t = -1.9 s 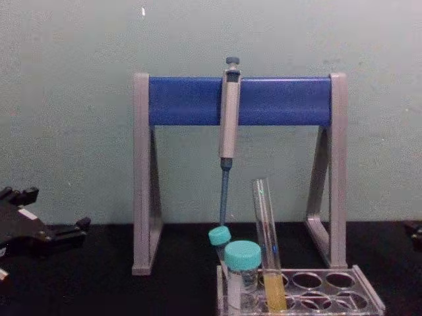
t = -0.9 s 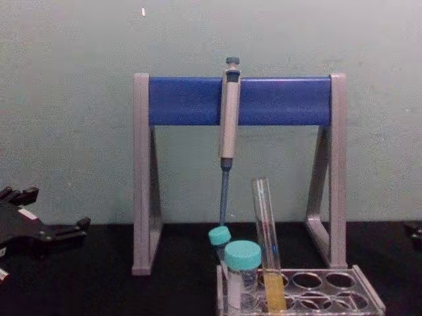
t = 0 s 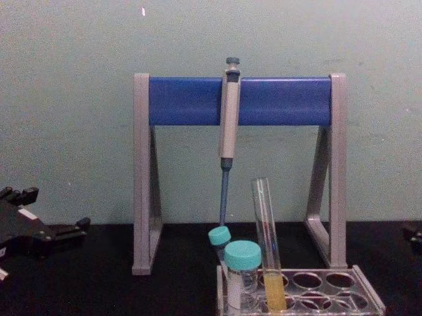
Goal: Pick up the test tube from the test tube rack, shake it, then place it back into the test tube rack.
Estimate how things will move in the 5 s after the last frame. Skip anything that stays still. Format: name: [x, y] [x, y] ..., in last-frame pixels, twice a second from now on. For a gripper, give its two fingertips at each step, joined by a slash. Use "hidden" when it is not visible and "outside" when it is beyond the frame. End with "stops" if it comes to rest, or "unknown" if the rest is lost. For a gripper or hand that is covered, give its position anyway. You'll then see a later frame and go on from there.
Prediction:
robot's right gripper: [407, 229]/outside [375, 245]/outside [310, 248]/[355, 220] [264, 239]/[308, 212] [244, 227]/[288, 207] [235, 229]/[279, 208] [232, 239]/[276, 215] [232, 239]/[276, 215] [240, 234]/[268, 218] [251, 228]/[262, 223] [251, 228]/[262, 223]

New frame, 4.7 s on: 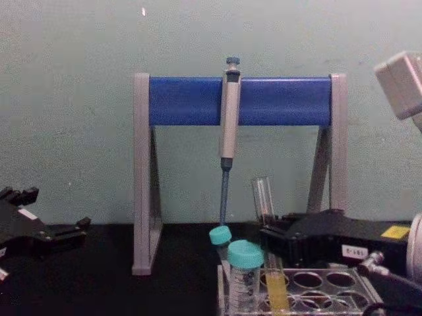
glass test tube with yellow liquid: [272, 256] [273, 251] [277, 241] [289, 204] [304, 164] [316, 151] [327, 155] [330, 196] [293, 159] [307, 152] [345, 174]
robot's right gripper: [251, 228]/[262, 223] [252, 223]/[262, 217] [257, 208]/[268, 202] [267, 173]/[278, 168] [295, 117]/[306, 113] [286, 118]/[297, 115] [315, 120]/[325, 116] [312, 154]/[323, 150] [280, 119]/[291, 116] [293, 116]/[304, 113] [330, 134]/[341, 130]

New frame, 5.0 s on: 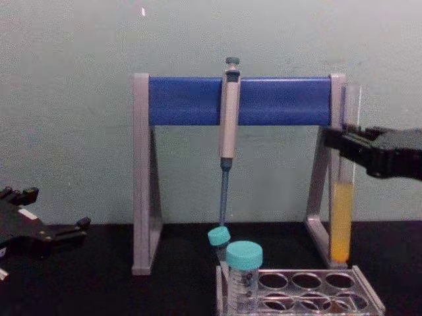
glass test tube with yellow liquid: [345, 174] [298, 185] [297, 161] [314, 162] [337, 174] [319, 166] [301, 158] [296, 165] [295, 175] [292, 188] [284, 207]
robot's right gripper: [330, 134]/[341, 130] [284, 144]/[295, 141] [283, 124]/[294, 121] [304, 121]/[314, 118] [318, 142]/[329, 138] [275, 131]/[285, 128] [283, 118]/[294, 116] [287, 119]/[298, 116] [285, 125]/[295, 121] [274, 149]/[284, 143] [266, 166]/[276, 160]

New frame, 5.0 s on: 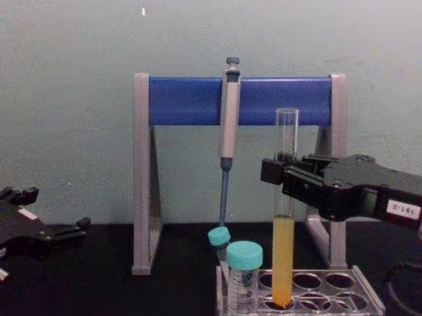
glass test tube with yellow liquid: [284, 207] [286, 209] [282, 220] [279, 232] [277, 244] [277, 255] [278, 256] [270, 257] stops
robot's right gripper: [266, 166]/[276, 160] [268, 169]/[278, 163] [264, 175]/[273, 169] [261, 193]/[270, 187] [261, 214]/[270, 208] [260, 226]/[269, 220] [262, 227]/[271, 221] [254, 232]/[274, 218] [245, 238]/[283, 213] [246, 215]/[284, 191] [320, 104]/[365, 89]

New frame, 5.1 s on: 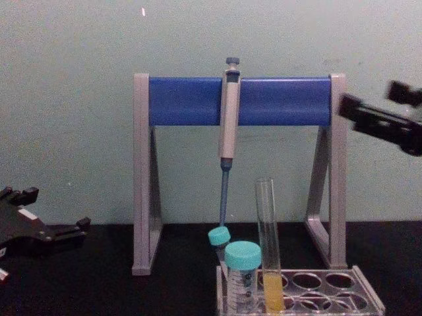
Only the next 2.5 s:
robot's right gripper: [344, 103]/[393, 87] [407, 207]/outside [389, 285]/outside [383, 295]/outside stops

